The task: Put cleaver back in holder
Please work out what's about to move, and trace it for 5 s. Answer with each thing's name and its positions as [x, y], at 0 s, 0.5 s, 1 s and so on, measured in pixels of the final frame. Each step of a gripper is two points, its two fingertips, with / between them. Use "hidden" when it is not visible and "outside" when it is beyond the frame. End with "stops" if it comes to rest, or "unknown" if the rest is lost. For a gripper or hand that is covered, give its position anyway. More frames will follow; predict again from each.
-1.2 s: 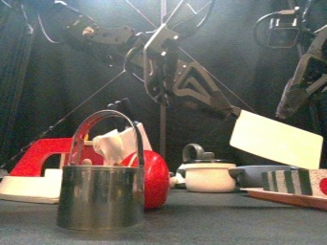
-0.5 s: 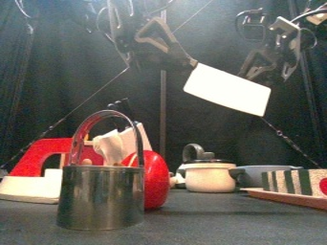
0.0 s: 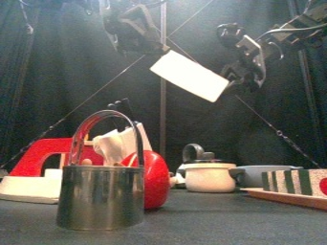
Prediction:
white-bladed cleaver: [185, 73] [138, 78] [99, 86] [81, 94] [86, 97] [91, 101] [92, 107] [97, 112] [102, 117] [107, 124] [115, 132]
left gripper: [165, 48]/[158, 53] [128, 57]/[121, 60] [94, 65]/[88, 67] [77, 70]/[71, 72] [83, 73]/[77, 75] [87, 78]/[81, 80] [86, 83]/[81, 86] [91, 88]/[86, 91] [97, 94]/[91, 96] [102, 101]/[96, 104] [110, 108]/[104, 111]
right gripper: [217, 85]/[221, 88] [191, 107]/[194, 109] [169, 124]/[172, 126] [157, 133]/[160, 135] [154, 135]/[157, 137] [154, 135]/[157, 137] [154, 136]/[157, 138] [151, 134]/[154, 136] [148, 132]/[151, 135] stops

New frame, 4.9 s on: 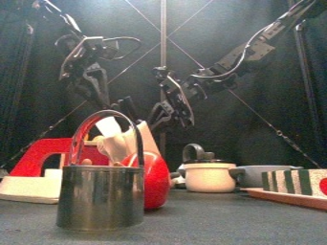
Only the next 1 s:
white-bladed cleaver: [114, 131] [118, 135] [122, 139]
left gripper: [109, 108]/[103, 111] [115, 107]/[106, 111] [121, 106]/[108, 111]

